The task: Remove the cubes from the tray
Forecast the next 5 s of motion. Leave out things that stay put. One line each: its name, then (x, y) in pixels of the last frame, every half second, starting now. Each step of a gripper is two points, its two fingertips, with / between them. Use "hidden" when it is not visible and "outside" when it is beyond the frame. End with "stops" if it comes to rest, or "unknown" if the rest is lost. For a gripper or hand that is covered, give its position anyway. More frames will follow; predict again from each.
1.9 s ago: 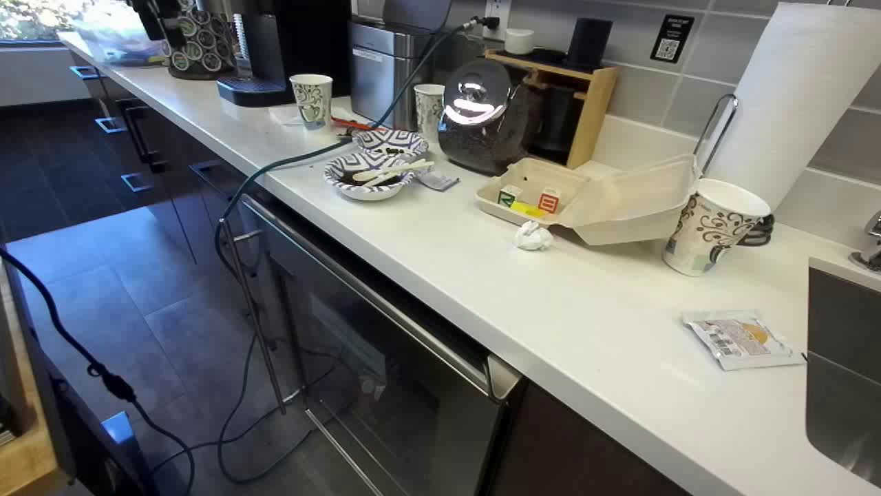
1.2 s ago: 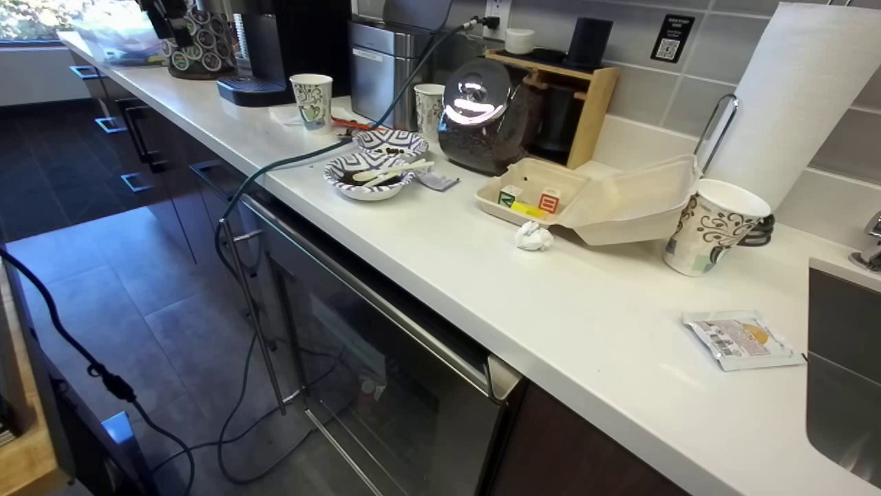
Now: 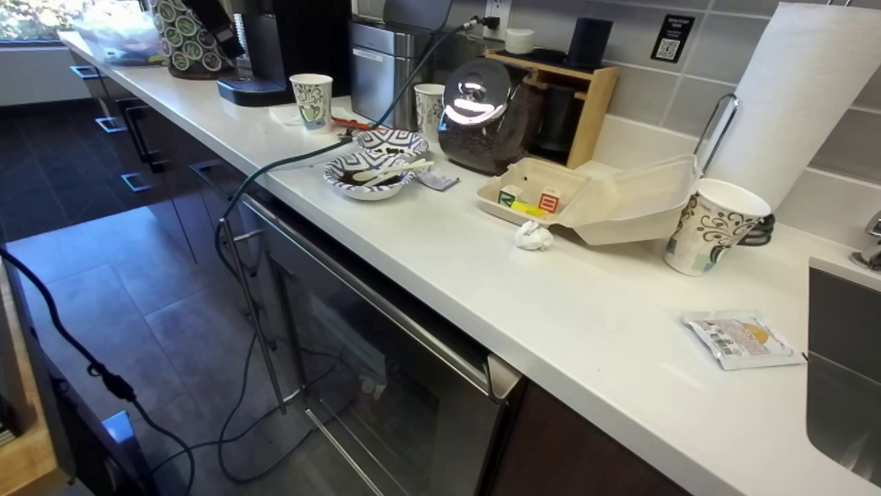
gripper: (238, 57)/(214, 27) (289, 65)/(270, 33) (389, 32)/(362, 1) (397, 33)/(370, 4) (451, 116)/(422, 94) (491, 128)/(453, 111) (514, 133)/(473, 119) (529, 179)/(487, 161) (539, 192)/(497, 174) (544, 204)/(503, 188) (541, 205)/(516, 196)

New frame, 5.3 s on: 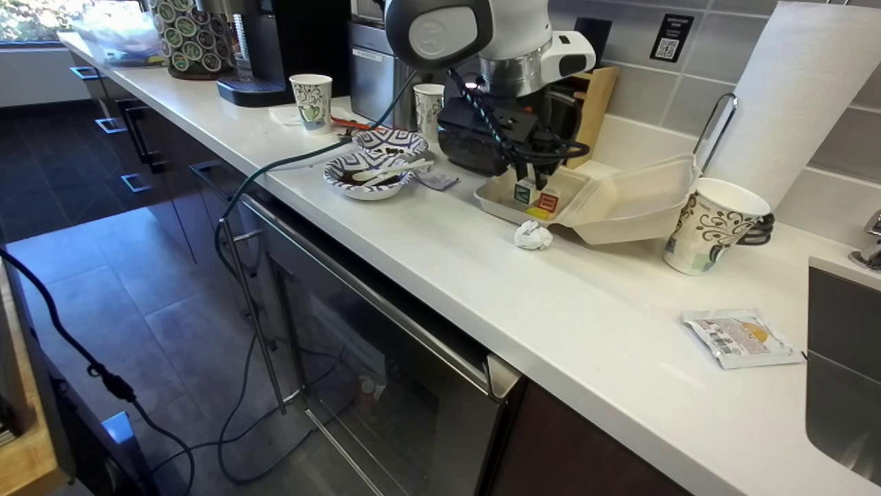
letter cube with green and red faces: (526, 192) (520, 149) (472, 174) (462, 213) (453, 247) stops
gripper: (541, 187)/(525, 181) (536, 143)/(518, 139) (488, 170)/(476, 162) (457, 236)/(454, 222) (480, 193)/(473, 162) (496, 117)/(473, 91) (525, 136)/(500, 99) (537, 123)/(520, 81) (547, 150)/(536, 113) (529, 158)/(529, 134) (518, 154)/(525, 133)

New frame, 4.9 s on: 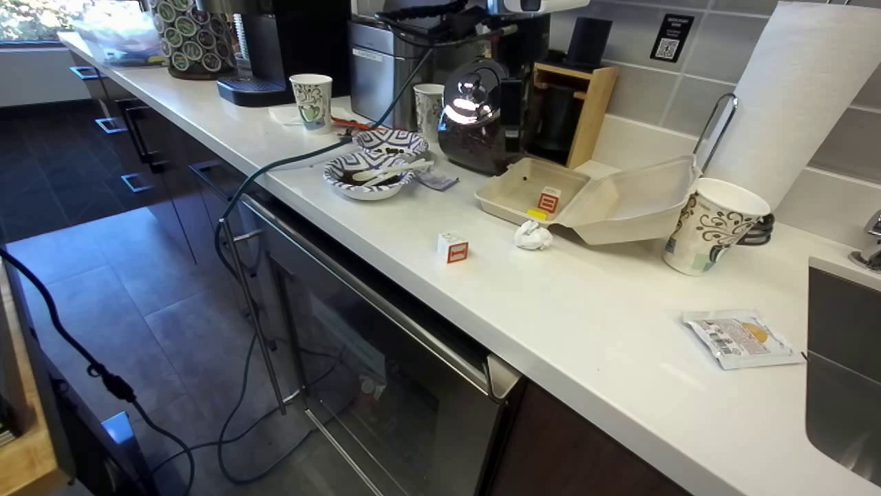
wooden letter cube with red face: (549, 200) (549, 200) (549, 200) (549, 200) (549, 200) (549, 200) (549, 200) (553, 178) (557, 156) (549, 160) (539, 169)
gripper: (514, 152)/(521, 132) (524, 158)/(532, 137) (525, 181)/(535, 159) (532, 192)/(542, 168) (538, 202)/(547, 176) (540, 206)/(548, 181) (548, 206)/(553, 189) (546, 209)/(549, 199) (557, 174)/(559, 164) (528, 161)/(535, 154) (515, 189)/(528, 184)

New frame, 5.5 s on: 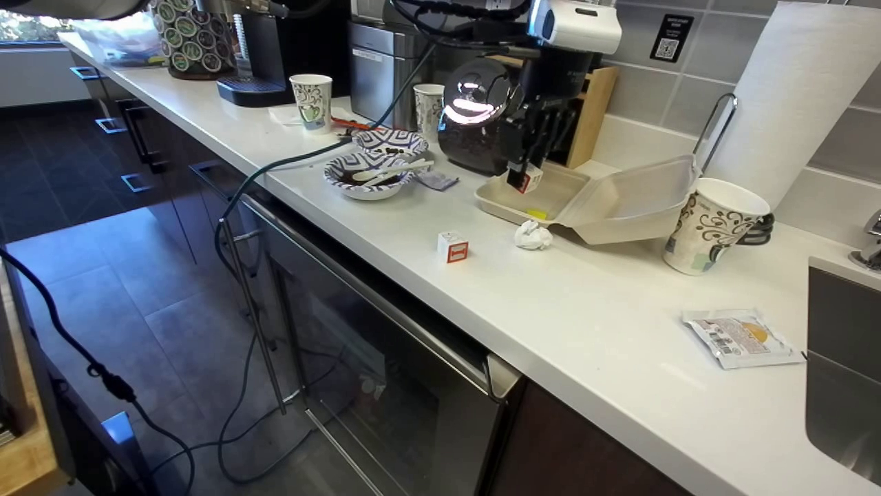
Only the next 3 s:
wooden letter cube with red face: (529, 178) (538, 174) (548, 171) (527, 180) (500, 222) (507, 257) (525, 272)
gripper: (516, 187)/(529, 182) (513, 179)/(531, 177) (532, 182)/(549, 178) (519, 183)/(537, 181) (482, 224)/(503, 227) (490, 274)/(512, 277) (506, 281)/(563, 287)

